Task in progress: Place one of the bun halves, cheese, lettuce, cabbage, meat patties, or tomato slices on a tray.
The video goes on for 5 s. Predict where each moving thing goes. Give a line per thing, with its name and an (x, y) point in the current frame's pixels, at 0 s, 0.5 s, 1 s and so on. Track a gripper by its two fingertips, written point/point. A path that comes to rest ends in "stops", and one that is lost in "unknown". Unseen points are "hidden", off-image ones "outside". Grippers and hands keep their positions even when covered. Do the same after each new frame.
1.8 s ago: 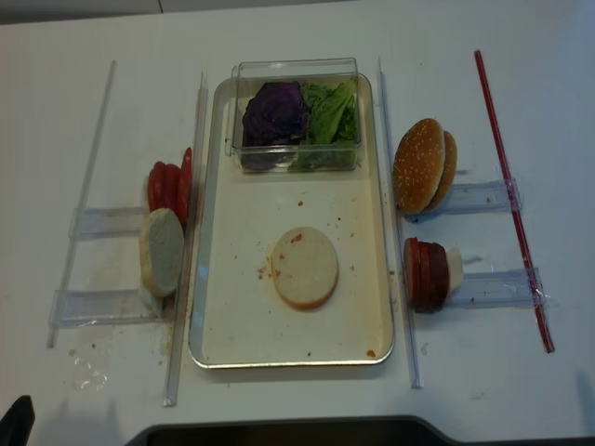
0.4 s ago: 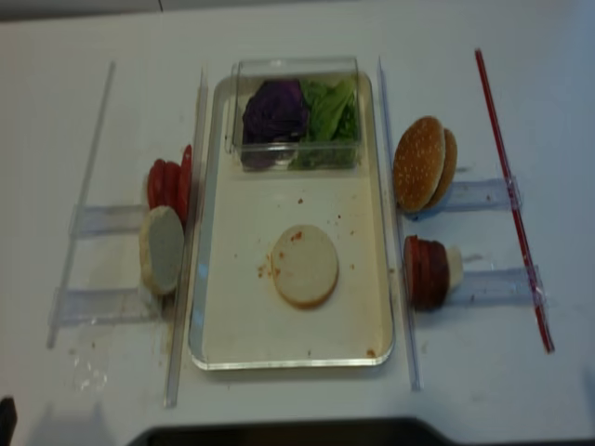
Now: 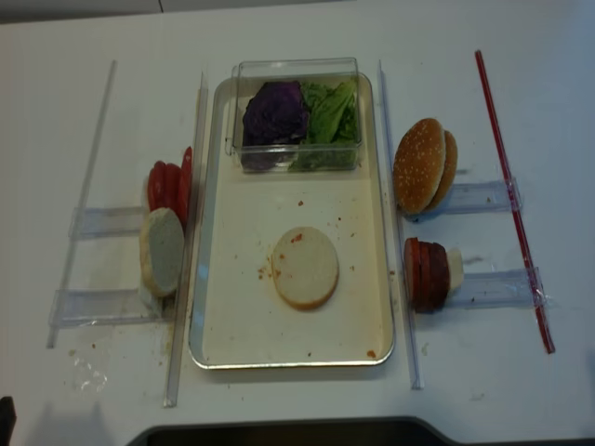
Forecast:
right gripper: outside outside (581, 224)/(593, 218) (495, 155)/(540, 141) (412, 92)/(480, 69) (355, 71)/(418, 45) (321, 79)/(377, 55) (310, 94)/(362, 77) (307, 107)/(354, 99) (306, 115)/(349, 112) (308, 117)/(349, 113)

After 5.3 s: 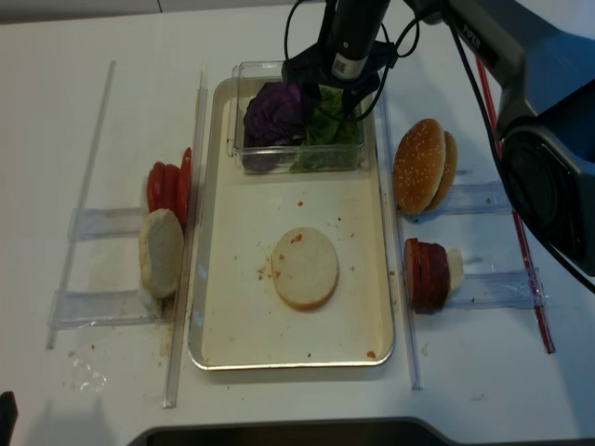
green lettuce leaf: (331, 115) (332, 117) (333, 117) (333, 114) (330, 103) (332, 95) (335, 88) (337, 87) (313, 188) (304, 224) (302, 228)
right gripper: (308, 122)/(347, 119) (312, 125)/(347, 118) (324, 127)/(343, 122) (330, 123)/(338, 120) (328, 111)/(335, 108) (333, 103)/(341, 100) (340, 96)/(348, 93) (345, 94)/(353, 91) (317, 184)/(325, 180) (306, 221)/(314, 217) (304, 225)/(312, 221)

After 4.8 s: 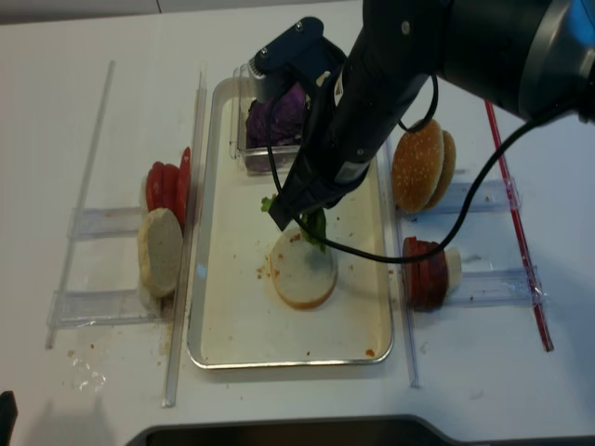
green lettuce leaf: (299, 216) (305, 241) (308, 256) (307, 268) (301, 275) (296, 282) stops
right gripper: (303, 214)/(311, 210) (304, 237)/(312, 233) (307, 254)/(315, 250) (303, 268)/(312, 263) (297, 275)/(311, 266) (285, 267)/(314, 259) (279, 256)/(313, 249) (261, 195)/(297, 191) (301, 119)/(342, 107) (382, 81)/(424, 64) (468, 59)/(505, 43)

